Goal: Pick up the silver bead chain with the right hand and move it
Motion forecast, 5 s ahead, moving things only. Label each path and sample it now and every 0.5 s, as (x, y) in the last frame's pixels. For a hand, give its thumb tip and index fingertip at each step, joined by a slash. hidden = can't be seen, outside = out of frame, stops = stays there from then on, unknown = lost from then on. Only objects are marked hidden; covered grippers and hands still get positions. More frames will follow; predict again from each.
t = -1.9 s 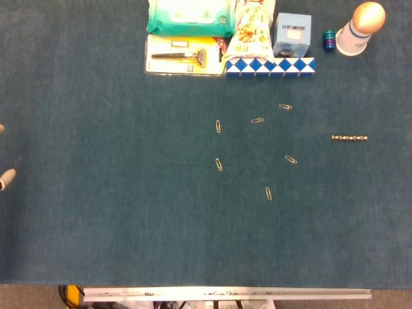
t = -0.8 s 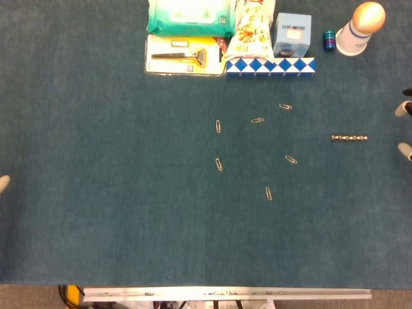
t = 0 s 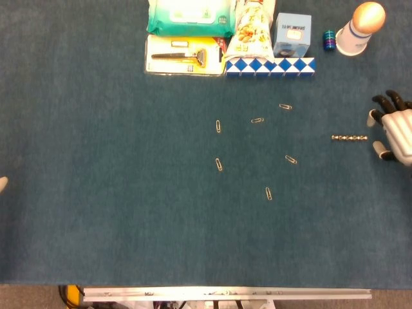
silver bead chain: (350, 138) (350, 138) (350, 138) (350, 138) (350, 138) (350, 138) (350, 138) (349, 139) (344, 140) (337, 142) (320, 152)
right robot hand: (376, 144)/(370, 124) (375, 145)/(371, 131) (369, 145)/(364, 131) (365, 145)/(360, 131) (363, 143)/(359, 133) (361, 142)/(358, 133) (361, 142)/(358, 134) (360, 142)/(358, 134) (358, 142)/(355, 135) (351, 144)/(348, 136) (334, 153)/(330, 146)

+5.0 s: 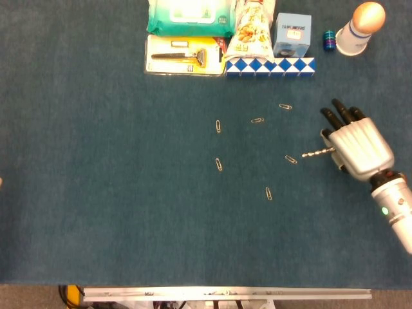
silver bead chain: (320, 152) (311, 153) (305, 145) (308, 120) (303, 106) (294, 104) (278, 113) (275, 115) (282, 114) (309, 122) (324, 127)
metal paper clip: (291, 159) (291, 157) (289, 147) (292, 121) (288, 108) (277, 106) (263, 114) (260, 117) (267, 117) (293, 124) (307, 129)
metal paper clip: (285, 106) (285, 106) (285, 106) (285, 106) (285, 106) (278, 106) (263, 115) (260, 118) (268, 118) (294, 125) (307, 129)
metal paper clip: (257, 120) (257, 120) (257, 120) (257, 120) (257, 120) (257, 120) (257, 120) (259, 122) (269, 122) (295, 130) (305, 133)
right robot hand: (334, 153)/(330, 146) (324, 155)/(321, 148) (319, 147)/(315, 140) (321, 122)/(318, 115) (314, 109)/(312, 102) (305, 107)/(302, 100) (289, 115)/(286, 108) (284, 117)/(281, 110) (291, 117)/(287, 109) (317, 125)/(313, 117) (333, 138)/(313, 99)

